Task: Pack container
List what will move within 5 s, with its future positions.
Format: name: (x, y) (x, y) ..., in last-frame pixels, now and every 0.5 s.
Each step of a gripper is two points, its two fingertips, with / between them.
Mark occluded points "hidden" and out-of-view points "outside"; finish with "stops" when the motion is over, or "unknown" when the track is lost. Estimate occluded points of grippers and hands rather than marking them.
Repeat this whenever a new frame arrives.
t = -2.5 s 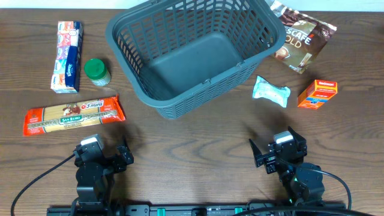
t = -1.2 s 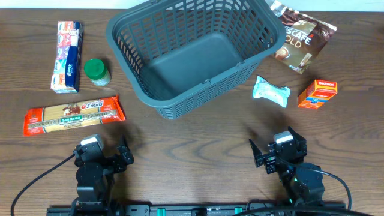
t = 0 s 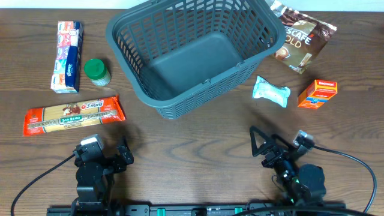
grey plastic basket: (195, 54) (195, 54) (195, 54) (195, 54) (198, 55) (204, 58) stops
robot's left gripper: (94, 146)/(123, 137) (94, 146)/(123, 137) (94, 146)/(123, 137) (94, 146)/(123, 137) (94, 146)/(123, 137) (94, 146)/(123, 137) (94, 146)/(123, 137) (94, 146)/(123, 137) (104, 136)/(131, 131) (126, 120)/(155, 121) (148, 123)/(149, 124)
robot's right gripper: (254, 129)/(271, 135) (241, 124)/(263, 125) (247, 43)/(270, 39) (255, 30)/(255, 30) (263, 51)/(263, 51) (259, 71)/(259, 71) (257, 70)/(257, 70) (266, 49)/(266, 49) (277, 43)/(277, 43) (284, 42)/(284, 42) (284, 42)/(284, 42)

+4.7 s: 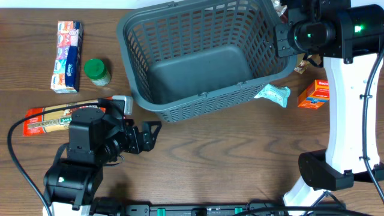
grey plastic basket: (205, 58) (205, 58) (205, 58) (205, 53) (205, 48) stops
robot's left gripper: (134, 122)/(159, 124) (151, 123)/(152, 123) (161, 116)/(162, 116) (156, 104)/(157, 104) (158, 91)/(158, 91) (148, 99)/(148, 99) (114, 132)/(134, 133) (81, 151)/(118, 146) (67, 153)/(106, 144) stops
robot's right gripper: (284, 42)/(284, 42) (284, 42)/(284, 42) (284, 42)/(284, 42) (285, 44)/(285, 44) (286, 47)/(286, 47) (287, 49)/(287, 49) (319, 50)/(319, 50) (333, 53)/(333, 53) (356, 31)/(358, 31) (322, 18)/(356, 6) (304, 34)/(327, 22)

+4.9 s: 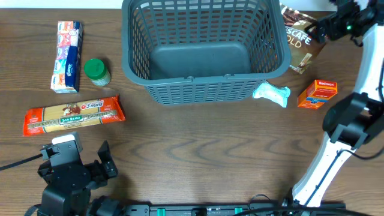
brown Nescafe Gold pouch: (298, 37) (298, 34) (298, 32) (293, 31) (288, 31) (283, 31) (263, 35) (244, 39) (241, 40) (237, 42) (235, 43)
robot's right gripper: (309, 29)/(334, 17) (303, 36)/(308, 34) (309, 29)/(309, 29) outside outside outside (271, 1)/(271, 1) outside/(279, 3) (345, 5)/outside (339, 54)/(376, 36) (324, 74)/(346, 56)

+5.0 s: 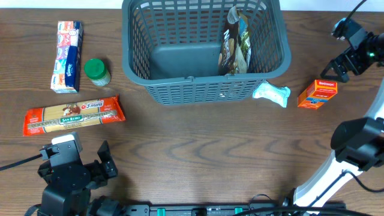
orange Redoxon box: (317, 94) (317, 94) (317, 94) (314, 92) (312, 91) (309, 73) (314, 25) (249, 17) (206, 21) (211, 46) (215, 60)
robot's right gripper: (325, 74)/(347, 55) (321, 89)/(340, 72) (318, 97)/(334, 79) (314, 98)/(322, 87) (315, 94)/(318, 89) (309, 73)/(314, 70) (326, 10)/(332, 12) outside (205, 28)/(214, 28) (201, 44)/(219, 43) (268, 19)/(308, 24)

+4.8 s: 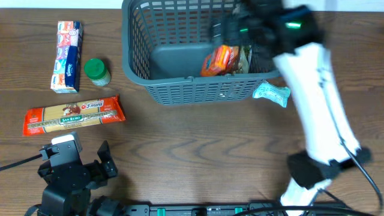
orange Redoxon box: (218, 61) (208, 58) stops
small light teal packet: (271, 92) (271, 92) (271, 92) (271, 92) (270, 92) (271, 90) (283, 72) (298, 37) (269, 20) (200, 41) (197, 72)
robot's right gripper: (220, 32)/(255, 31) (332, 33)/(377, 41) (295, 63)/(324, 55) (274, 92)/(297, 80) (265, 98)/(286, 86) (271, 94)/(279, 90) (277, 85)/(279, 85) (325, 18)/(327, 19) (235, 22)/(238, 20) (208, 47)/(208, 46) (204, 60)/(221, 29)

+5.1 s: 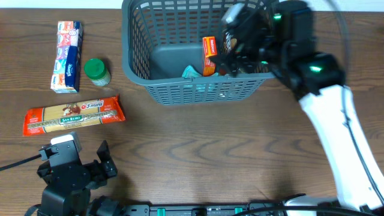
robot's left gripper: (66, 153)/(105, 143) (66, 153)/(105, 143) (66, 153)/(105, 143) (66, 151)/(105, 141) (70, 141)/(109, 133) (49, 103)/(88, 88) (56, 77)/(89, 68) (72, 71)/(101, 66) (81, 69)/(109, 65) (85, 74)/(112, 70) (86, 72)/(112, 68)
robot's right gripper: (215, 55)/(237, 26) (258, 97)/(294, 81) (280, 125)/(322, 108) (285, 128)/(328, 111) stops

